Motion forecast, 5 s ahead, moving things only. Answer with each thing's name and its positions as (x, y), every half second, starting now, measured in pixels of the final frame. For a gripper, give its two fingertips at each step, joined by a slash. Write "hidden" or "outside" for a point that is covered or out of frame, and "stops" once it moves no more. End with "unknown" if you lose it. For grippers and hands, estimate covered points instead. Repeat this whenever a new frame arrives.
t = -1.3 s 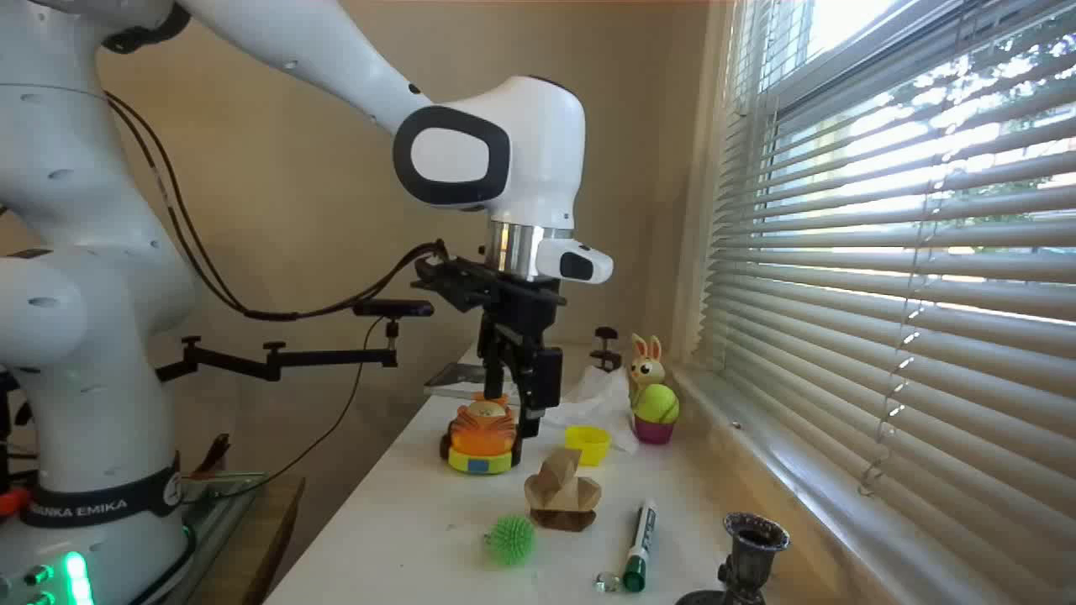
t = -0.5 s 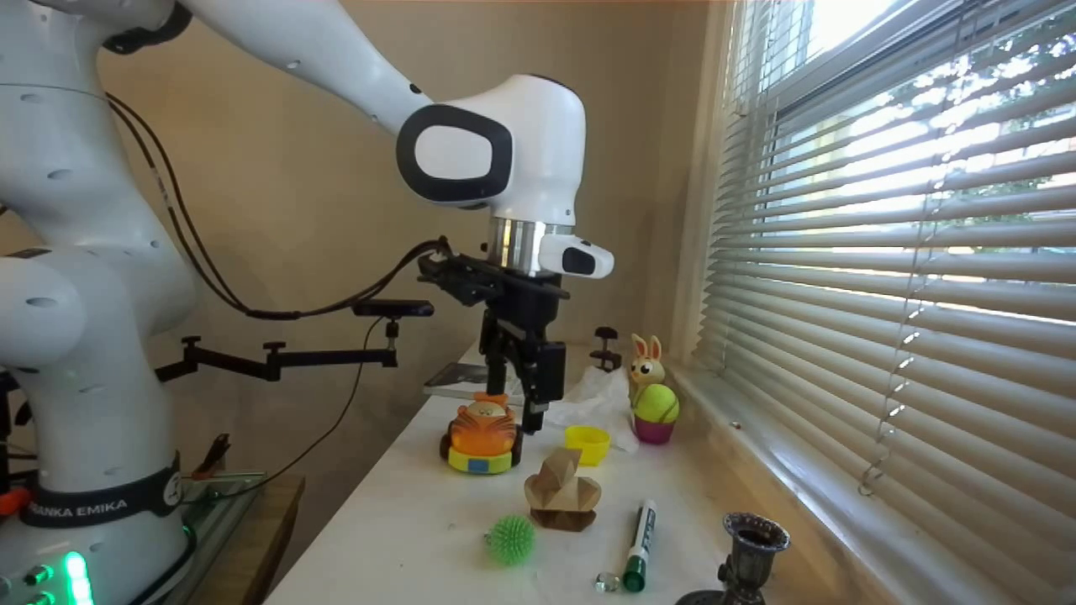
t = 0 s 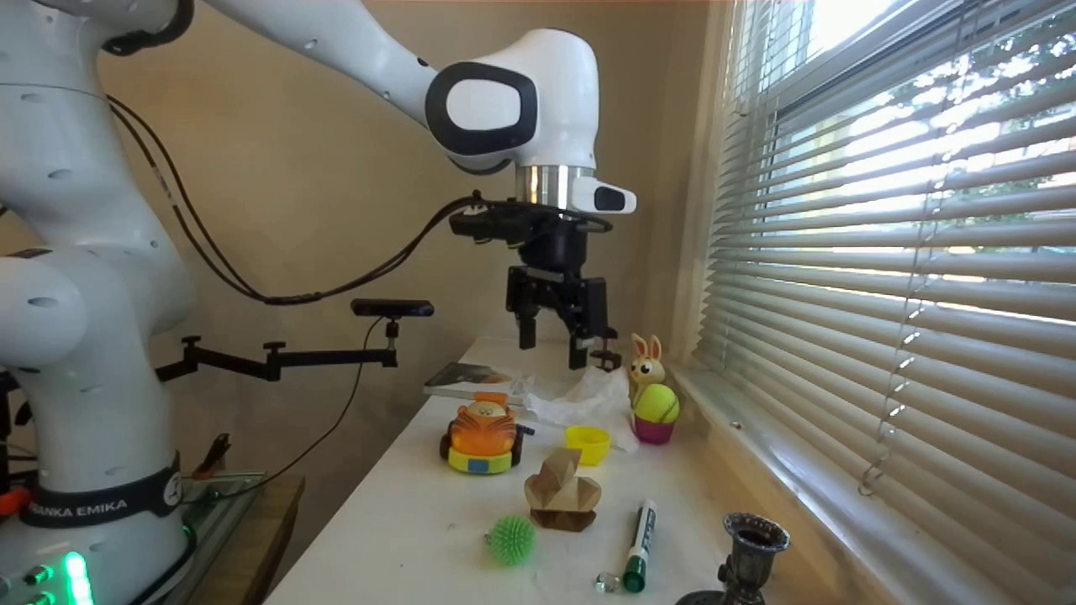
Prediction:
gripper: (574, 370)/(529, 351) (625, 308)/(569, 308) (666, 277)/(607, 290) (684, 252)/(628, 271) (690, 245)/(635, 266) (714, 202)/(666, 232) (720, 198)/(675, 228) stops

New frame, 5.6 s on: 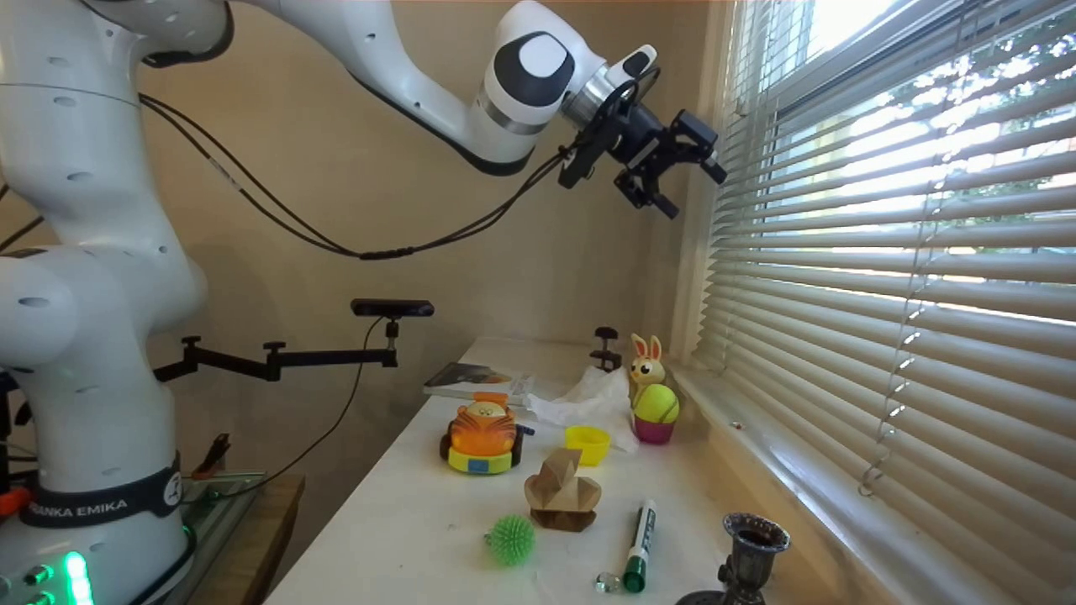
gripper: (722, 181)/(678, 215) (727, 162)/(683, 198) (736, 135)/(692, 176) (741, 117)/(698, 160) (751, 91)/(709, 136) (748, 96)/(708, 139) (752, 88)/(712, 131) (757, 79)/(717, 122) (760, 81)/(720, 124) (762, 79)/(722, 119) (763, 81)/(724, 115)

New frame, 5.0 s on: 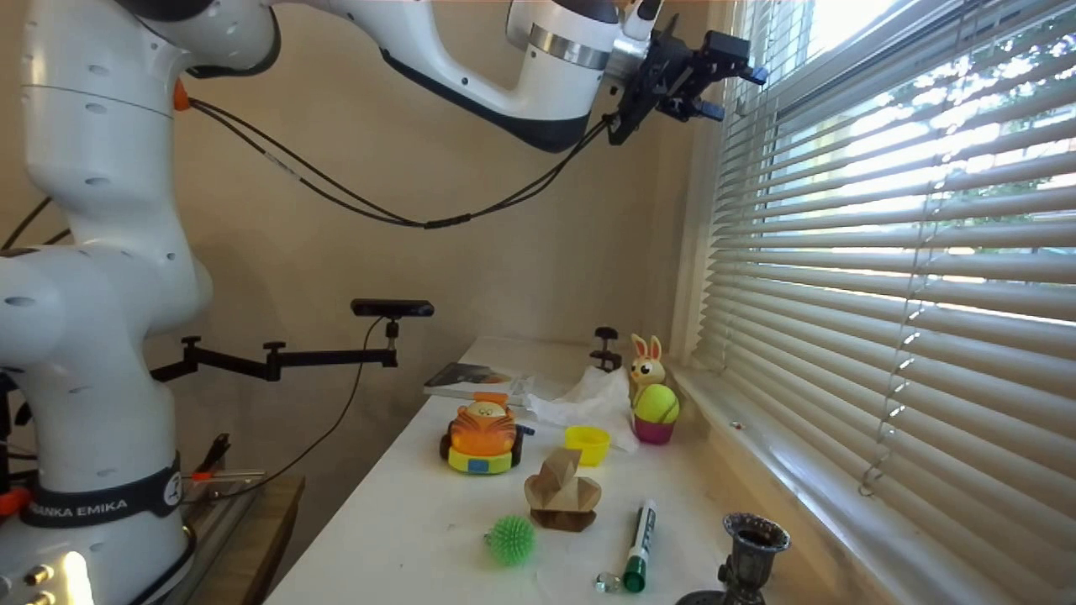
gripper: (763, 81)/(724, 115) (763, 92)/(724, 123) (757, 98)/(719, 127) (756, 96)/(717, 125) (754, 96)/(717, 124) (752, 98)/(735, 112) (748, 99)/(743, 103) (747, 98)/(743, 101) (749, 88)/(729, 106) (746, 91)/(728, 107) (737, 100)/(736, 100)

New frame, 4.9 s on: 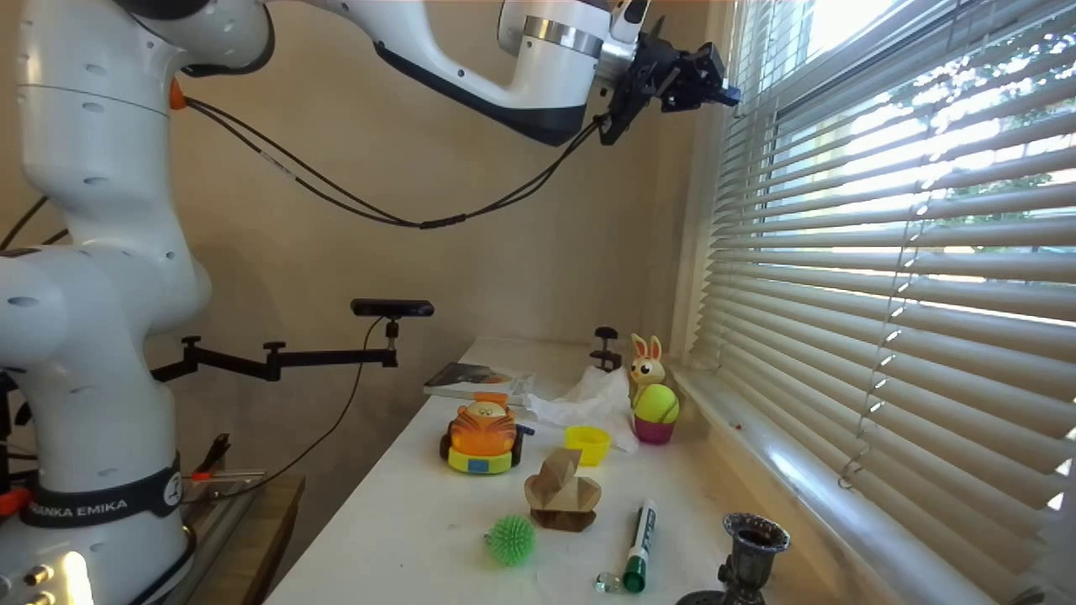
gripper: (737, 100)/(736, 100) (745, 91)/(729, 105) (751, 79)/(718, 112) (753, 77)/(717, 112) (754, 89)/(732, 108) (749, 98)/(745, 102) (748, 100)/(744, 103) (745, 111)/(742, 114) (751, 110)/(731, 125) (753, 97)/(718, 127) (754, 82)/(717, 113)

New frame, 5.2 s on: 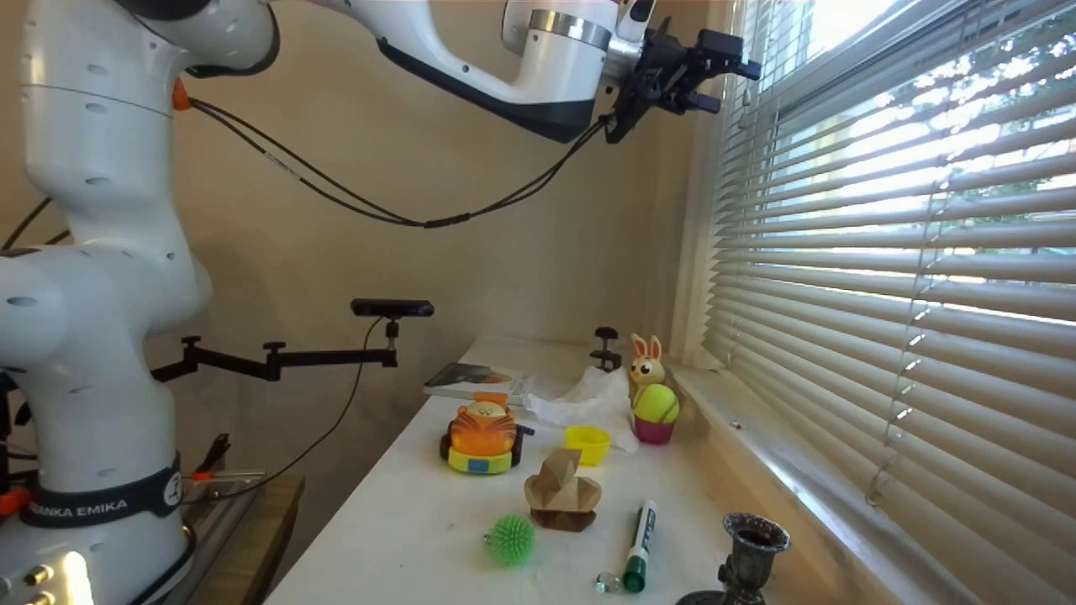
gripper: (758, 75)/(720, 107) (767, 74)/(728, 107) (768, 86)/(729, 117) (768, 92)/(730, 121) (765, 93)/(728, 120) (762, 99)/(737, 117) (761, 99)/(754, 104) (761, 97)/(749, 106) (759, 91)/(726, 115) (751, 85)/(714, 114) (753, 82)/(716, 112)

